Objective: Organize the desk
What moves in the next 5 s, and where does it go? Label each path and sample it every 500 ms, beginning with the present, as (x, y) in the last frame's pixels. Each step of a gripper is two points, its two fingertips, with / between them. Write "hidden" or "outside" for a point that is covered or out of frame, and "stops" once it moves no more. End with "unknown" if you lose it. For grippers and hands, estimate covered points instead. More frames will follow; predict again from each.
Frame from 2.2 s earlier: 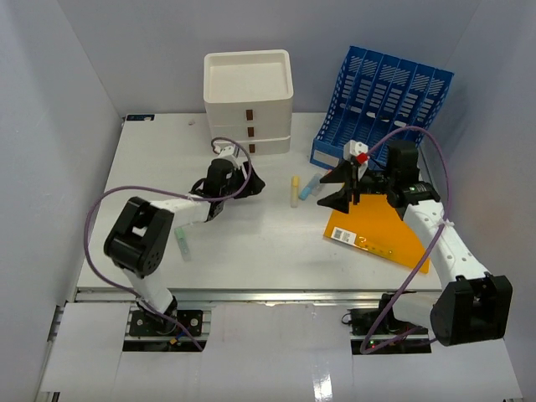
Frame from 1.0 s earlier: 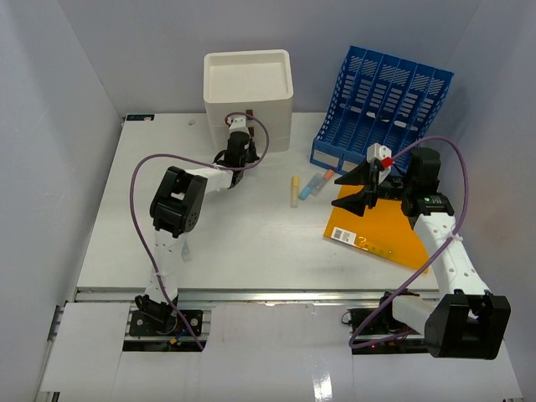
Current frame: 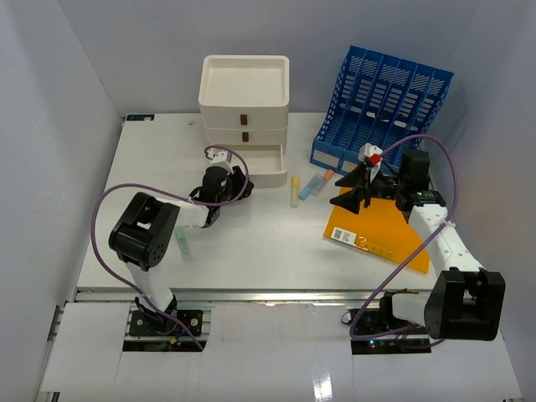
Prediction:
orange highlighter: (322, 183) (322, 183) (322, 183) (322, 183) hidden hidden (308, 185) (256, 162) (252, 165) (253, 169) (253, 171)
robot's left gripper: (244, 185)/(253, 184) (240, 180)/(258, 180) (206, 183)/(230, 189) (193, 198)/(217, 206) (195, 207)/(218, 212) (197, 214)/(219, 217) (202, 227)/(221, 223) (192, 242)/(211, 227) (181, 252)/(202, 234) (176, 256)/(198, 239) (175, 251)/(193, 239)
robot's right gripper: (329, 200)/(334, 183) (315, 192)/(330, 181) (316, 180)/(335, 177) (316, 186)/(335, 183) (318, 186)/(330, 184) (329, 194)/(335, 194) (316, 189)/(321, 186) (260, 166)/(262, 160) (258, 158)/(260, 152) (265, 175)/(271, 156) (308, 203)/(311, 180)

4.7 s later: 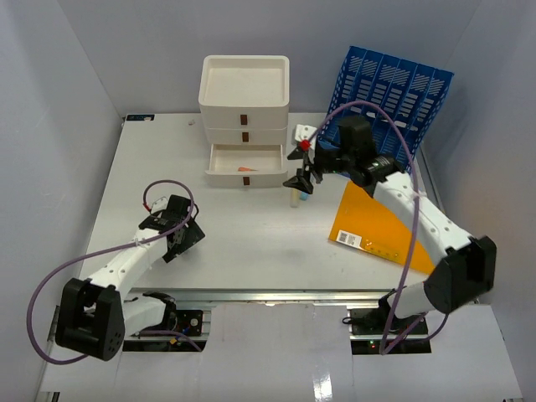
green highlighter: hidden hidden (198, 235) (229, 189) (252, 157) (256, 152) (256, 153) (256, 153) (256, 153) (256, 153) hidden
robot's left gripper: (174, 254)/(196, 240) (180, 246)/(189, 241) (197, 237)/(203, 233) (240, 164)/(243, 158) (242, 158)/(249, 141) (228, 166)/(243, 156) (203, 197)/(225, 201) (196, 194)/(220, 199) stops
robot's right gripper: (283, 183)/(287, 159) (319, 204)/(323, 182) (325, 205)/(329, 182) (329, 202)/(333, 180) (330, 201)/(334, 180) (308, 200)/(319, 183) (299, 182)/(318, 174) (303, 185)/(327, 180) (308, 185)/(320, 182) (313, 188)/(319, 186) (254, 149)/(256, 142)

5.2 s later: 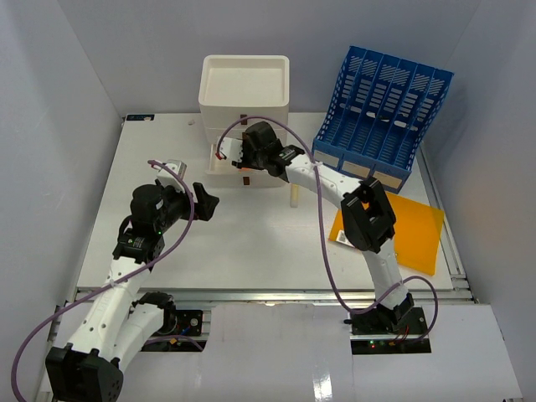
yellow highlighter: (295, 191) (295, 191) (295, 191) (296, 191) (301, 188) (307, 185) (268, 160) hidden (261, 169) stops
robot's left gripper: (193, 193)/(217, 198) (192, 193)/(217, 198) (191, 192)/(216, 197) (192, 192)/(217, 198) (192, 192)/(217, 198) (192, 192)/(217, 198) (192, 192)/(217, 197) (193, 193)/(217, 198) (204, 200)/(224, 199) (227, 212)/(229, 210) (230, 187)/(232, 183)
robot's right gripper: (249, 159)/(251, 151) (251, 168)/(258, 144) (283, 192)/(301, 175) (289, 192)/(308, 186) (296, 190)/(305, 188) (303, 191)/(309, 189) (273, 156)/(275, 149) (256, 166)/(257, 155) (272, 167)/(275, 155) (323, 201)/(325, 194) (327, 197)/(329, 190)

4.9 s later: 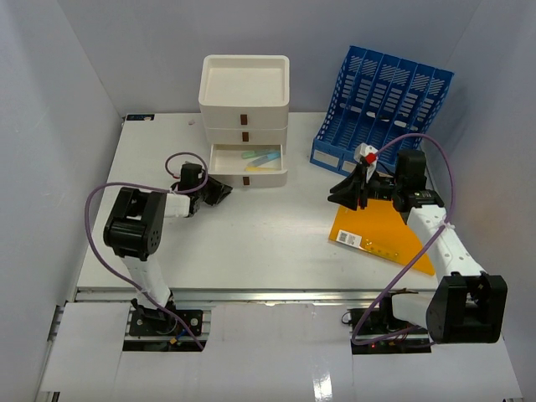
white drawer with brown handle: (246, 166) (247, 149) (248, 144) stops
orange folder: (389, 227) (389, 227) (389, 227) (389, 227) (389, 227) (389, 227) (389, 227) (381, 228) (365, 231) (358, 233) (354, 236)
robot's left gripper: (229, 190)/(231, 187) (236, 168)/(242, 154) (238, 162)/(244, 147) (233, 182)/(244, 170) (205, 186)/(226, 190) (200, 193)/(222, 197) (203, 194)/(224, 198) (238, 228)/(249, 223) (285, 230)/(294, 218) (314, 229)/(323, 214) (321, 225)/(321, 224)
robot's right gripper: (327, 197)/(329, 190) (328, 198)/(330, 192) (331, 198)/(334, 192) (336, 208)/(340, 197) (353, 255)/(358, 227) (360, 258)/(366, 234) (361, 248)/(363, 242) (356, 248)/(357, 246) (344, 243)/(344, 242) (339, 245)/(339, 244) (336, 249)/(337, 243)

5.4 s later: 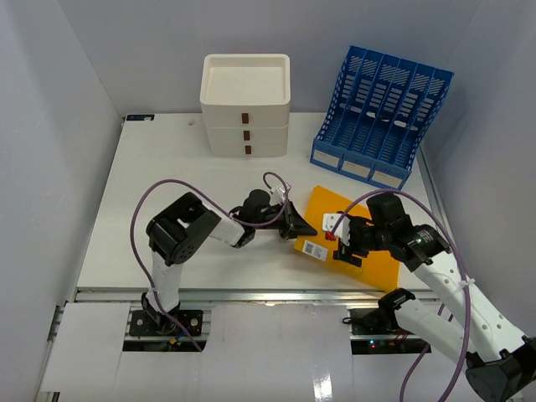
orange folder: (350, 239) (323, 199) (296, 171) (282, 181) (277, 192) (276, 196) (280, 189) (287, 178) (293, 169) (294, 167) (295, 172)
robot's left gripper: (316, 232)/(316, 232) (296, 188)/(296, 188) (267, 184)/(267, 184) (253, 194)/(253, 194) (251, 198)/(251, 198) (243, 199)/(243, 199) (236, 183)/(255, 212) (196, 162)/(226, 188) (230, 189)/(252, 212) (260, 183)/(277, 212) (274, 192)/(280, 205)
robot's right gripper: (333, 256)/(335, 232) (328, 221)/(331, 192) (331, 186)/(334, 154) (319, 167)/(319, 136) (294, 190)/(287, 165) (288, 189)/(288, 189) (297, 183)/(297, 183) (308, 173)/(308, 173) (316, 165)/(316, 165) (316, 166)/(315, 166) (316, 171)/(316, 170)

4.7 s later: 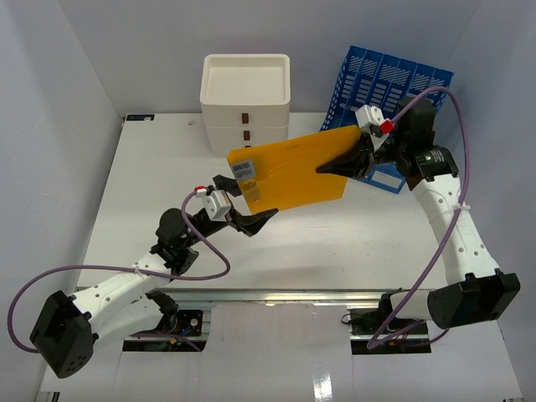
orange folder: (294, 168) (296, 174) (299, 178) (299, 182) (293, 165) (309, 118) (333, 84) (346, 71) (357, 76) (354, 76) (351, 71)
robot's left gripper: (264, 182)/(278, 209) (278, 196)/(281, 205) (283, 194)/(284, 199) (281, 197)/(282, 202) (269, 193)/(271, 197) (297, 136)/(299, 139) (317, 106)/(320, 108) (332, 93)/(335, 96) (345, 101)/(349, 103) (346, 101)/(350, 102) (347, 96)/(350, 97)
robot's right gripper: (315, 169)/(315, 169) (317, 169)/(317, 169) (319, 169)/(319, 168) (320, 175)/(317, 163) (340, 178)/(341, 146) (356, 189)/(375, 169) (367, 195)/(388, 178) stops

